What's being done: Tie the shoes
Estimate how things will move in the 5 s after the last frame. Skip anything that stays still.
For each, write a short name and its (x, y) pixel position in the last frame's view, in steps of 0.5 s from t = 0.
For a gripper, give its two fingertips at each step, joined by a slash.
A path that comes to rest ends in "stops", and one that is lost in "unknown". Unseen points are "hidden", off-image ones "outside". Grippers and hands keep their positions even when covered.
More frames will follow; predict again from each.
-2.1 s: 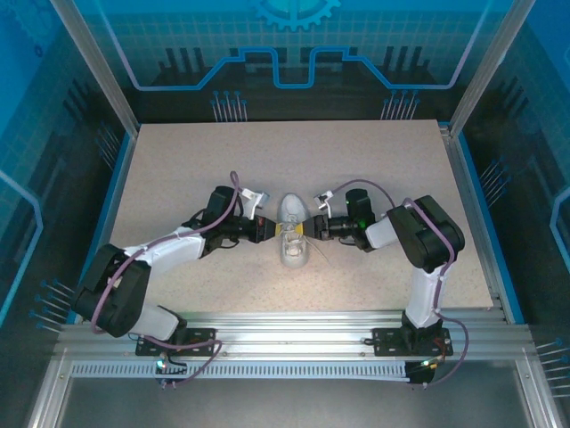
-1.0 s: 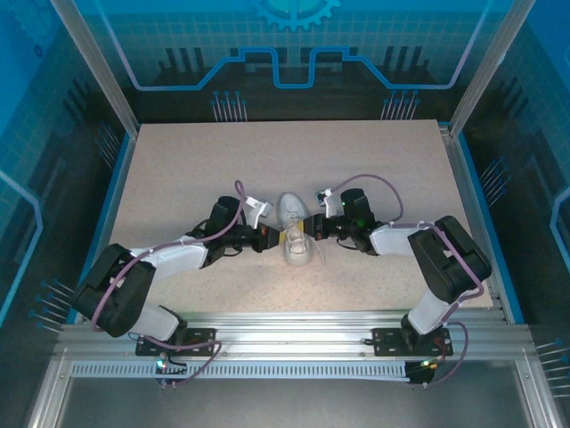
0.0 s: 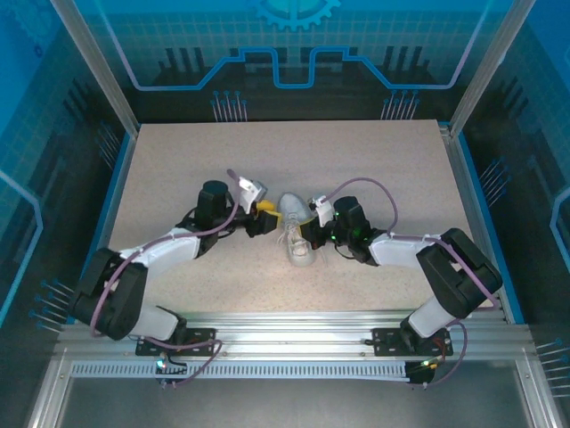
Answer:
robot's left gripper: (274, 208)/(282, 216) (288, 216)/(295, 225) (288, 220)/(294, 228) (291, 227)/(292, 229) (297, 228)/(297, 228) stops
robot's right gripper: (299, 227)/(299, 227) (300, 226)/(300, 226) (299, 227)/(299, 227) (299, 227)/(300, 227) (298, 229)/(305, 224) (307, 207)/(313, 206) (303, 219)/(307, 220) (302, 223)/(306, 224) (308, 221)/(313, 222) (306, 224)/(310, 225) (303, 228)/(307, 229)

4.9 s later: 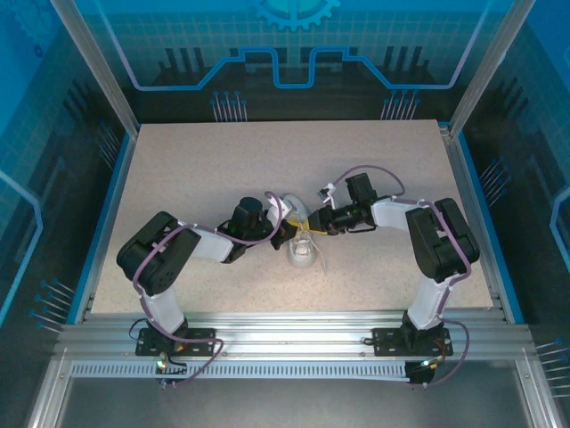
robot's left gripper: (299, 225)/(299, 225) (299, 225)/(299, 225) (299, 225)/(299, 225) (299, 224)/(299, 224) (299, 224)/(299, 224) (300, 223)/(300, 223) (301, 221)/(301, 221) (300, 221)/(300, 221) (291, 214)/(297, 221) (269, 222)/(275, 227) (280, 229)/(285, 234)
robot's right gripper: (304, 228)/(308, 230) (306, 227)/(306, 227) (307, 224)/(309, 224) (305, 224)/(308, 225) (307, 215)/(311, 217) (305, 220)/(308, 221) stops

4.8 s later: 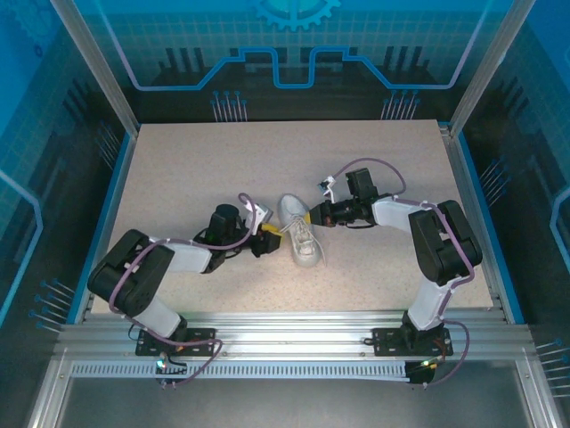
robot's left gripper: (277, 231)/(283, 236) (284, 230)/(284, 230) (302, 245)/(302, 245) (312, 234)/(312, 234) (323, 228)/(325, 230) (314, 216)/(323, 224) (286, 201)/(293, 204) (289, 213)/(295, 214) (294, 214)/(300, 216) (295, 216)/(299, 217) (292, 215)/(292, 215)
robot's right gripper: (306, 220)/(306, 220) (306, 218)/(306, 218) (300, 211)/(300, 211) (293, 213)/(293, 213) (291, 212)/(292, 212) (303, 197)/(310, 198) (322, 210)/(333, 213) (316, 224)/(328, 229) (311, 229)/(323, 233) (315, 231)/(320, 233) (318, 226)/(318, 226)

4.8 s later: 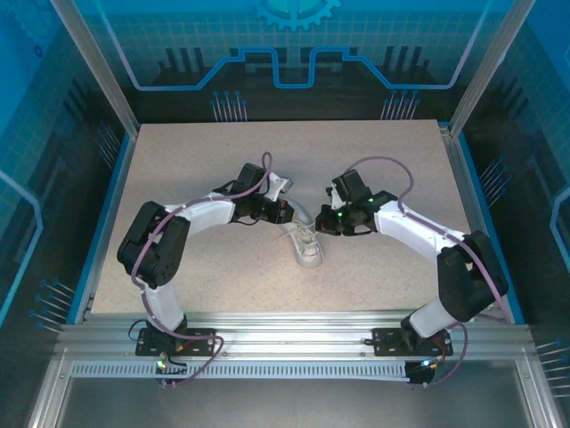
robot's left gripper: (294, 216)/(294, 216) (286, 228)/(286, 228) (280, 229)/(280, 229) (274, 239)/(274, 239) (271, 242)/(271, 242) (270, 243)/(270, 243) (263, 238)/(272, 241) (271, 223)/(278, 227) (299, 223)/(302, 226) stops
robot's right gripper: (318, 228)/(318, 228) (320, 221)/(320, 221) (318, 218)/(318, 218) (326, 224)/(326, 224) (325, 231)/(325, 231) (327, 231)/(327, 231) (329, 222)/(340, 223) (336, 207)/(347, 209) (313, 223)/(321, 225) stops

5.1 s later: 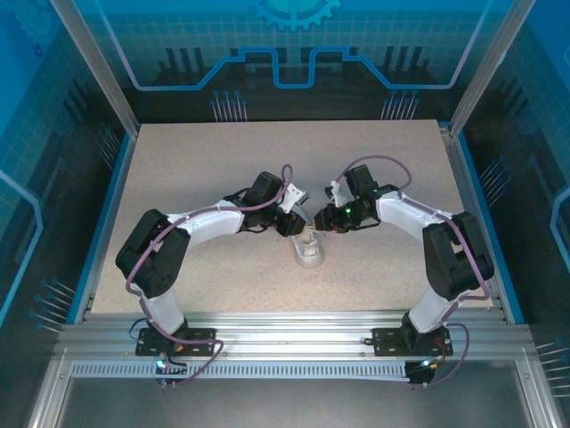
robot's left gripper: (301, 224)/(304, 226) (301, 224)/(304, 226) (300, 224)/(303, 226) (283, 213)/(290, 217) (272, 227)/(279, 230) (274, 228)/(280, 231) (274, 227)/(281, 230) (274, 222)/(280, 227) (276, 204)/(283, 217) (278, 221)/(281, 237) (282, 222)/(285, 236)
robot's right gripper: (314, 228)/(320, 229) (322, 229)/(322, 229) (326, 221)/(326, 221) (336, 216)/(344, 218) (327, 233)/(335, 237) (321, 229)/(329, 235) (314, 227)/(322, 234) (312, 224)/(318, 230) (316, 226)/(316, 226) stops

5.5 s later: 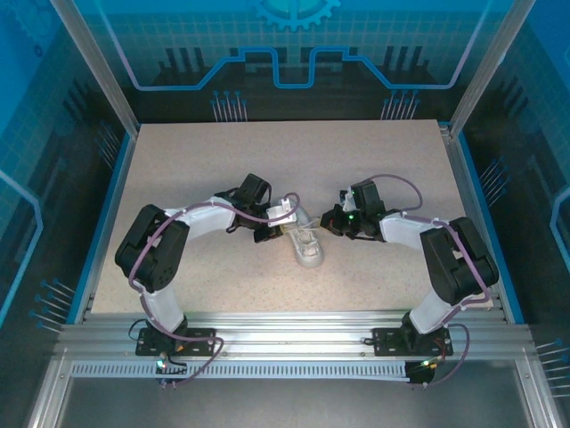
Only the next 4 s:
robot's left gripper: (282, 232)/(282, 232) (278, 235)/(278, 235) (274, 239)/(274, 239) (272, 244)/(272, 244) (270, 247)/(270, 247) (264, 230)/(272, 253) (226, 182)/(250, 205) (170, 203)/(201, 201) (180, 212)/(208, 210)
robot's right gripper: (320, 224)/(320, 224) (322, 224)/(322, 224) (323, 225)/(323, 225) (325, 231)/(325, 231) (325, 231)/(325, 231) (323, 223)/(336, 227) (367, 192)/(385, 196) (380, 211)/(406, 213) (376, 214)/(406, 215)

